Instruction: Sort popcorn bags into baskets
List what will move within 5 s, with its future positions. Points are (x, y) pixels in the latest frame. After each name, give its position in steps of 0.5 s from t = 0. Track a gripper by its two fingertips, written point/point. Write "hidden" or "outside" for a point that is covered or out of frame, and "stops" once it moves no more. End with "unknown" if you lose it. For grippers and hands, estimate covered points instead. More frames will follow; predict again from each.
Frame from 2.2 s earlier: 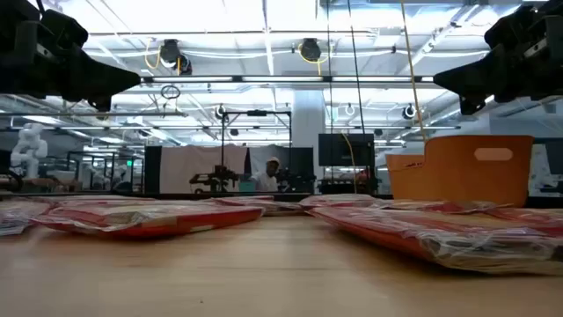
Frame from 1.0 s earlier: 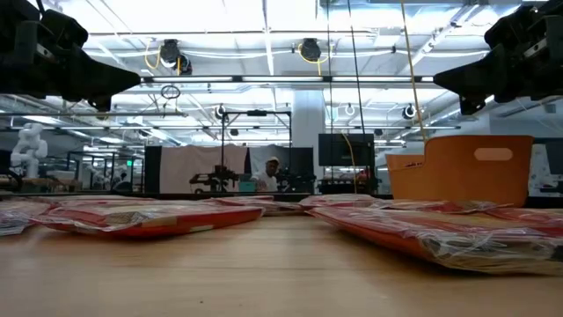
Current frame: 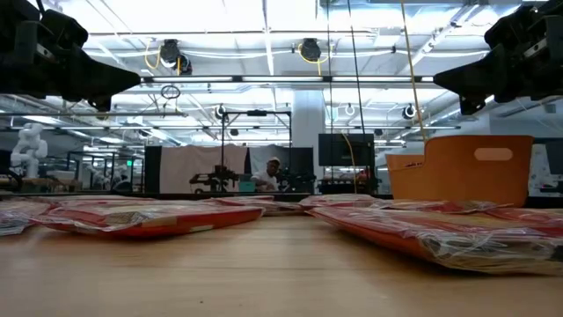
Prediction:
robot's left gripper: (140, 82)/(138, 80) (140, 82)/(138, 80) (140, 82)/(138, 80) (140, 82)/(138, 80) (140, 82)/(138, 80) (140, 82)/(138, 80) (140, 82)/(138, 80) (140, 82)/(138, 80) (144, 73)/(142, 71) (146, 37)/(146, 36) outside

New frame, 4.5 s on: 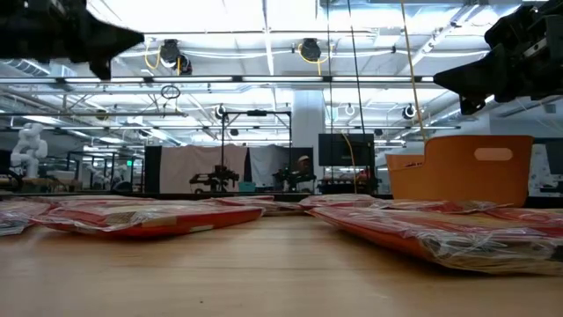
robot's left gripper: (146, 37)/(146, 36) outside outside outside (224, 7)/(224, 6) (224, 9)/(224, 8) (214, 22)/(214, 21) (145, 91)/(146, 87) (84, 157)/(89, 159) (65, 177)/(65, 180) (61, 190)/(42, 209)
robot's right gripper: (435, 101)/(435, 101) (435, 101)/(435, 101) (435, 101)/(435, 101) (458, 68)/(458, 68) (451, 18)/(451, 18) outside outside (374, 29)/(374, 29) (372, 55)/(372, 55) (352, 70)/(352, 70) (347, 73)/(347, 73)

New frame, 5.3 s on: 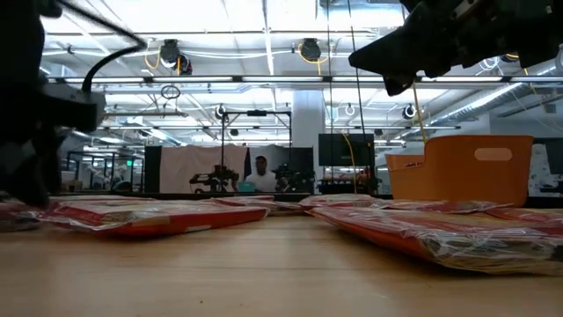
red popcorn bag: (42, 205) (42, 205) (46, 205) (82, 194) (158, 154) (194, 139) (214, 129) (219, 124) (238, 101) (294, 62) (331, 65)
robot's left gripper: (54, 187)/(41, 204) (45, 180)/(29, 195) (56, 198)/(44, 210) (76, 180)/(75, 181) (151, 104)/(151, 104) (189, 81)/(189, 81) (203, 69)/(203, 69) (210, 64)/(210, 64) (193, 55)/(203, 49) (183, 49)/(194, 43) (178, 84)/(191, 80)
robot's right gripper: (347, 73)/(347, 73) (347, 73)/(347, 73) (347, 73)/(347, 73) (342, 58)/(342, 58) (277, 50)/(279, 55) (212, 102)/(225, 105) (208, 137)/(220, 136) (216, 141)/(219, 140) (245, 115)/(246, 114) (302, 74)/(301, 72) (356, 73)/(352, 70)

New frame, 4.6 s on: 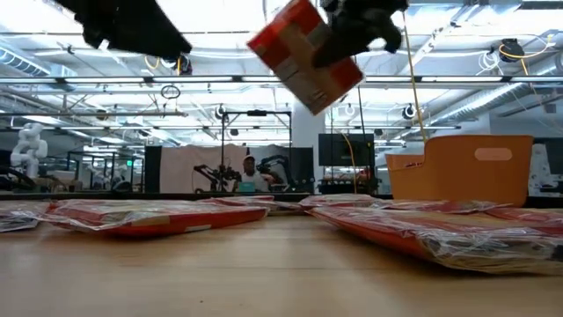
red popcorn bag: (305, 55) (337, 67) (369, 80) (401, 93) (442, 123) (461, 141) (467, 159) (467, 176) hidden hidden hidden
robot's left gripper: (180, 58)/(192, 52) (179, 89)/(192, 85) (181, 99)/(193, 97) (186, 96)/(198, 93) (194, 100)/(207, 98) (199, 101)/(211, 97) (204, 95)/(216, 91) (204, 95)/(216, 91) (204, 96)/(216, 92) (210, 101)/(223, 96) (188, 135)/(189, 125)
robot's right gripper: (314, 72)/(313, 70) (360, 76)/(357, 73) (380, 89)/(377, 85) (400, 105)/(400, 103) (445, 130)/(444, 128) (466, 146)/(463, 145) (467, 153)/(463, 151) (470, 156)/(461, 151) (448, 130)/(444, 124) (384, 83)/(382, 81) (340, 70)/(331, 68)

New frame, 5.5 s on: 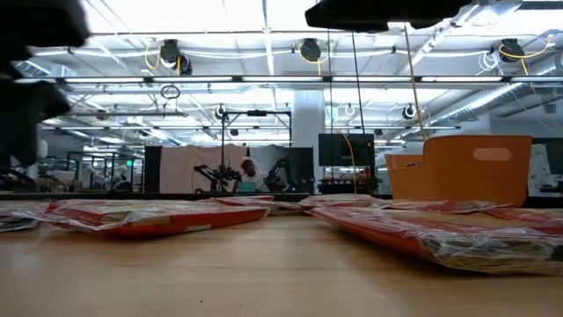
red popcorn bag: (6, 217) (6, 217) (9, 216) (15, 211) (60, 153) (100, 122) (123, 116) (152, 117) (247, 72) (332, 34) (348, 2)
red popcorn bag: (154, 217) (154, 217) (157, 217) (160, 218) (158, 219) (156, 219) (155, 219) (161, 220) (174, 221) stops
robot's left gripper: (28, 164)/outside outside outside outside (81, 92)/(81, 92) (126, 25)/(126, 25) (166, 5)/outside outside (195, 47)/(197, 28) (216, 56)/(227, 32) (274, 5)/outside
robot's right gripper: (318, 34)/(306, 38) (316, 40)/(305, 43) (318, 53)/(307, 55) (318, 53)/(307, 55) (271, 50)/(265, 48) (160, 103)/(170, 85) (167, 115)/(169, 111) (198, 111)/(198, 110) (287, 54)/(286, 53) (371, 13)/(371, 14) outside

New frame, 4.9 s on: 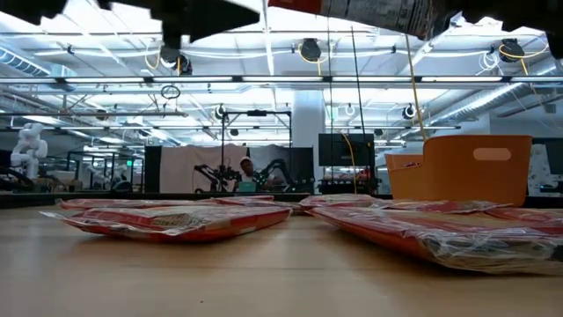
red popcorn bag: (352, 2) (334, 4) (331, 14) (327, 23) (324, 32) (314, 62) (304, 85) (305, 90) (305, 91) (345, 69) (369, 59)
robot's left gripper: (263, 16)/outside outside outside outside (315, 19)/(317, 14) (299, 66)/(302, 65) (292, 90)/(294, 90) (293, 93)/(294, 93) (292, 93)/(294, 93) (277, 90)/(292, 89) (276, 105)/(293, 104)
robot's right gripper: outside outside outside (374, 1)/(372, 4) (374, 25)/(368, 37) (365, 41)/(364, 48) (327, 35)/(322, 38) (312, 109)/(308, 104) (312, 109)/(311, 109) (347, 86)/(346, 85) (389, 72)/(388, 71)

